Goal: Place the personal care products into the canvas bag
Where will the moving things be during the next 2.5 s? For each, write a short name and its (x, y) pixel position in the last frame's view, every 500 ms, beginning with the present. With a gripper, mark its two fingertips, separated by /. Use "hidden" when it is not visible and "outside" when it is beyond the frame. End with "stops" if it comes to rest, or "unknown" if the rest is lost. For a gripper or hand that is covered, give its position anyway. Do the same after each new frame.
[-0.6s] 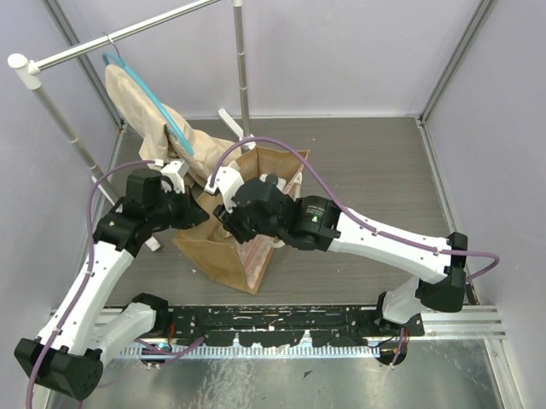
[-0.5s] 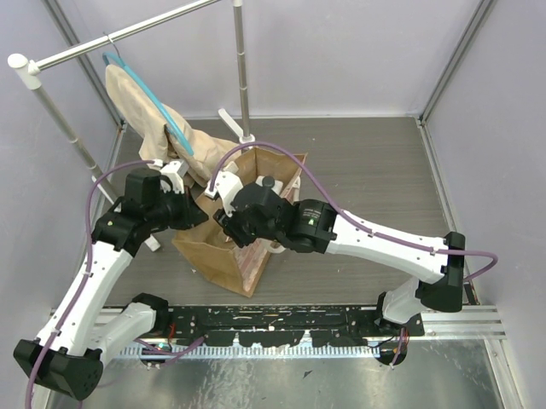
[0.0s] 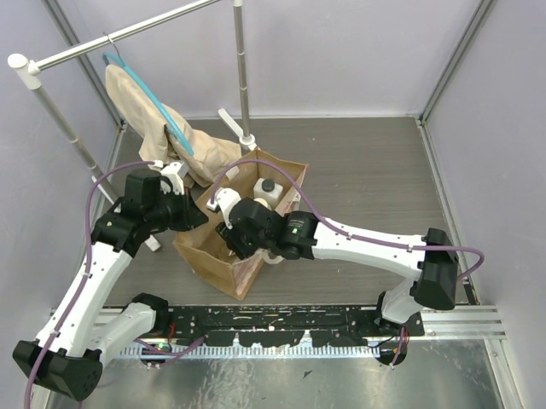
left gripper: (208, 218)/(205, 222) (208, 218)/(205, 222) (214, 210)/(200, 221) (201, 204)/(189, 220) (179, 202)/(177, 220) (170, 201)/(172, 220)
right gripper: (222, 243)/(236, 258) (214, 244)/(233, 263) (243, 206)/(263, 207) (294, 166)/(314, 161) (337, 159)/(355, 158) (348, 176)/(364, 176)

